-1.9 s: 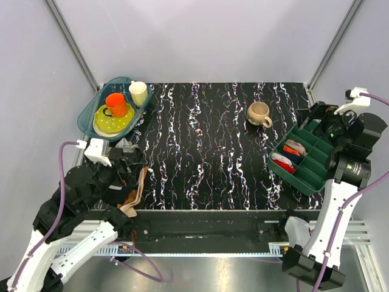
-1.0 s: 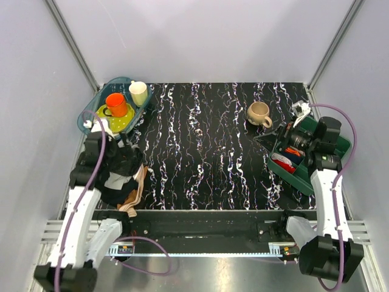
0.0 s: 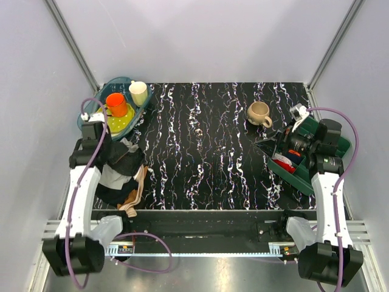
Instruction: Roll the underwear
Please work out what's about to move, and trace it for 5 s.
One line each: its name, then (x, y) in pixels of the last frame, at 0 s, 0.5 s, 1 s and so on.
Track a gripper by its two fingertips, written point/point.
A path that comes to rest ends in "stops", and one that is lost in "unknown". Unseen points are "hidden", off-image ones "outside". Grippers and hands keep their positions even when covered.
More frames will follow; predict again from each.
black striped underwear: (126, 161) (186, 159) (214, 166) (202, 172) (202, 172) (206, 169) (210, 168) (212, 169) (211, 168) (207, 165) (204, 164)
left gripper: (113, 156)/(107, 161) (165, 149)/(160, 152) (192, 158)/(188, 161) (182, 145)/(175, 154) (169, 156)/(164, 166) (178, 165)/(173, 175) (196, 171)/(189, 180) (199, 170)/(192, 178) (190, 163)/(184, 169) (177, 151)/(173, 155) (169, 150)/(165, 157)
right gripper: (255, 144)/(272, 156) (254, 145)/(272, 157) (253, 147)/(271, 159) (232, 166)/(249, 173) (211, 177)/(223, 184) (220, 163)/(228, 171) (226, 155)/(235, 165) (226, 156)/(235, 166) (232, 154)/(239, 162) (242, 152)/(247, 157) (236, 159)/(243, 162)

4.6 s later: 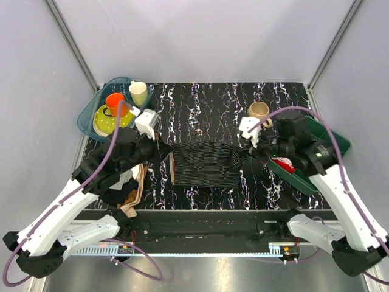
black striped underwear: (207, 164) (204, 164) (201, 164) (201, 164) (201, 164) (201, 158) (202, 156) (206, 162) (212, 171) stops
left gripper: (173, 148)/(170, 151) (168, 150)/(163, 159) (163, 153)/(157, 167) (163, 155)/(156, 169) (163, 156)/(156, 171) (164, 157)/(157, 172) (166, 156)/(160, 172) (170, 159)/(163, 173) (175, 163)/(165, 175) (177, 157)/(167, 167) (177, 144)/(168, 152)
right gripper: (245, 151)/(249, 155) (233, 162)/(240, 165) (221, 172)/(232, 175) (222, 172)/(231, 174) (222, 168)/(230, 170) (224, 138)/(233, 142) (219, 157)/(230, 160) (222, 179)/(234, 182) (230, 189)/(243, 192) (233, 186)/(247, 188) (234, 173)/(247, 175)

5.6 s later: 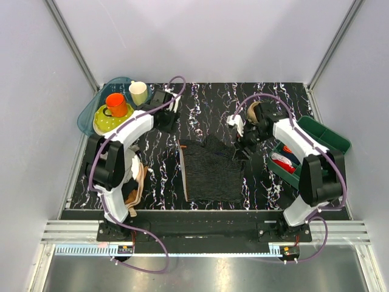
black striped underwear: (212, 171) (212, 171) (212, 171) (212, 171) (212, 170) (211, 167) (211, 167) (210, 164) (208, 162) (208, 168) (208, 169)
left gripper: (177, 127)/(170, 133) (169, 130)/(163, 146) (169, 131)/(162, 149) (170, 132)/(164, 149) (173, 127)/(172, 140) (179, 136)/(174, 138) (179, 138)/(176, 139) (180, 139)/(176, 142) (181, 143)/(177, 146) (184, 155)/(180, 159) (187, 160)/(184, 163)
right gripper: (235, 157)/(248, 159) (220, 128)/(230, 129) (213, 133)/(223, 136) (212, 133)/(220, 136) (213, 130)/(218, 130) (215, 127)/(219, 127) (215, 127)/(219, 127) (222, 127)/(227, 128) (231, 129)/(238, 132) (237, 147)/(245, 151) (239, 158)/(248, 163)

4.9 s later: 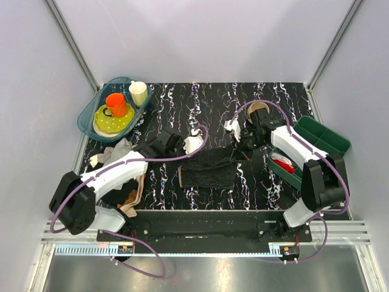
black striped underwear: (208, 169) (208, 172) (208, 171) (208, 171) (208, 171) (208, 171) (208, 171) (210, 170) (210, 164) (211, 161) (211, 161)
left gripper: (187, 159)/(184, 162) (187, 163)/(183, 167) (185, 172)/(176, 180) (185, 179)/(180, 185) (188, 187)/(182, 191) (189, 179)/(185, 184) (189, 181)/(185, 186) (190, 179)/(186, 184) (188, 170)/(183, 173) (188, 152)/(182, 156) (191, 144)/(182, 152)
right gripper: (239, 155)/(248, 159) (237, 170)/(246, 175) (235, 178)/(249, 182) (230, 191)/(244, 190) (230, 193)/(242, 194) (229, 186)/(237, 188) (230, 186)/(237, 187) (233, 181)/(241, 182) (232, 166)/(239, 168) (229, 152)/(239, 155) (227, 143)/(240, 151)

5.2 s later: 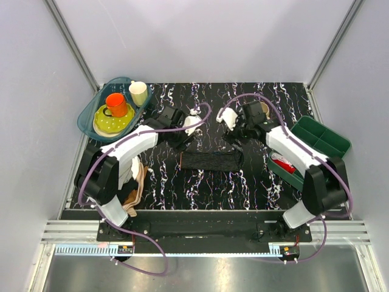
black striped underwear: (211, 161) (211, 161) (211, 161) (208, 158) (191, 147) (184, 142) (184, 142) (184, 142) (185, 140) (199, 154) (218, 173)
left gripper: (192, 141)/(182, 150) (210, 137)/(202, 148) (212, 147)/(206, 153) (209, 151)/(204, 155) (191, 141)/(184, 145) (170, 138)/(163, 146) (146, 141)/(142, 156) (140, 146)/(139, 163) (141, 147)/(139, 165) (164, 159)/(164, 178) (195, 180)/(198, 198)
right gripper: (226, 139)/(241, 149) (235, 146)/(247, 154) (235, 151)/(250, 159) (234, 155)/(252, 162) (234, 157)/(253, 164) (213, 165)/(232, 170) (174, 176)/(194, 179) (165, 172)/(179, 174) (169, 165)/(181, 168) (189, 165)/(204, 169) (212, 167)/(233, 174)

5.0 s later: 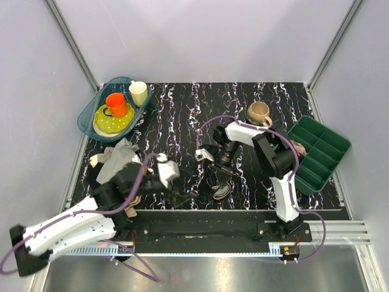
black striped underwear: (218, 173) (218, 173) (218, 172) (218, 167) (219, 162) (219, 159) (217, 157) (216, 156) (215, 155) (216, 158) (221, 175)
left gripper: (194, 175)/(197, 195) (214, 191)/(214, 201) (223, 188)/(221, 196) (220, 178)/(216, 186) (215, 171)/(209, 179) (213, 168)/(209, 176) (214, 167)/(212, 175) (214, 165)/(213, 173) (207, 160)/(203, 168) (205, 162)/(196, 168) (217, 183)/(215, 189)
right gripper: (212, 167)/(233, 174) (212, 166)/(232, 173) (212, 166)/(232, 173) (217, 159)/(230, 163) (230, 160)/(243, 162) (235, 170)/(249, 171) (235, 182)/(246, 182) (231, 187)/(241, 187) (224, 178)/(233, 179) (222, 170)/(231, 173) (227, 169)/(241, 175)

